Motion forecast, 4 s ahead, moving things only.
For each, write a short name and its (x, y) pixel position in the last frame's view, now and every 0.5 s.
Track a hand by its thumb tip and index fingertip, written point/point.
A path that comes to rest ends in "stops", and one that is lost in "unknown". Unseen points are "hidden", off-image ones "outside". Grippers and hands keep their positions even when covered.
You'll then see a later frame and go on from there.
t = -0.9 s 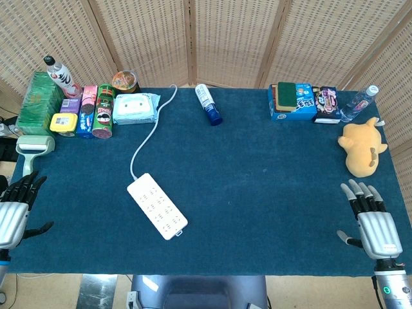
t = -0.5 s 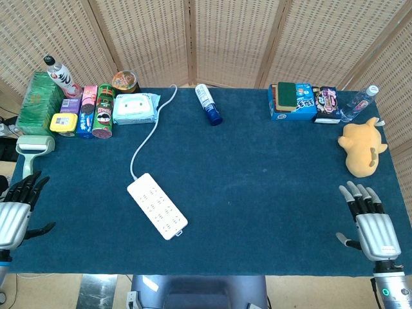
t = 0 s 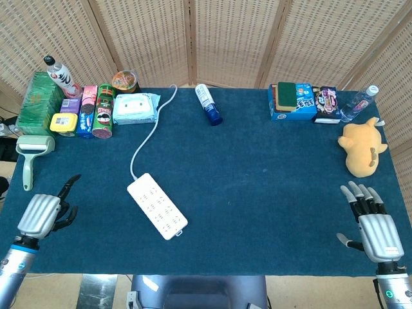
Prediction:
left robot hand: (76, 207)/(80, 175) (96, 200)/(109, 182) (113, 195)/(125, 184) (124, 193)/(135, 187) (128, 192)/(138, 186) (132, 193)/(142, 187) (133, 193)/(142, 187) (131, 190)/(141, 184) (104, 203)/(107, 169)

